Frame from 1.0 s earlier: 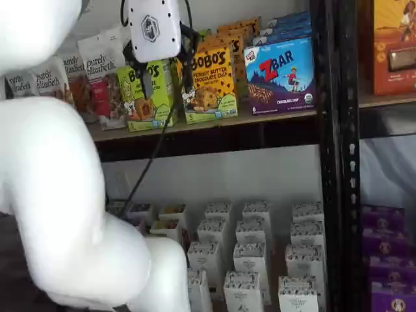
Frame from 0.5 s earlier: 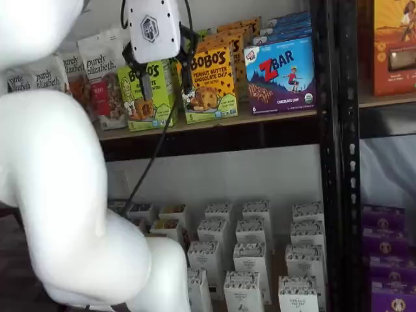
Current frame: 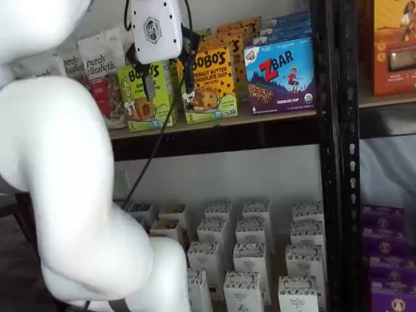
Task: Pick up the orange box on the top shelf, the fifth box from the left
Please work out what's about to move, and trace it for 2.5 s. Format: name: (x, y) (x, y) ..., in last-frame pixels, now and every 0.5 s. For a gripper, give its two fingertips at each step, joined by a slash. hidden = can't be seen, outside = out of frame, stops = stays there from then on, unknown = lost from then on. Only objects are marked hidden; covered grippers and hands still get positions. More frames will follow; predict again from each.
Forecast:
gripper: (154, 96)/(190, 91) (169, 91)/(202, 78) (171, 79)/(204, 73) (180, 68)/(211, 59) stops

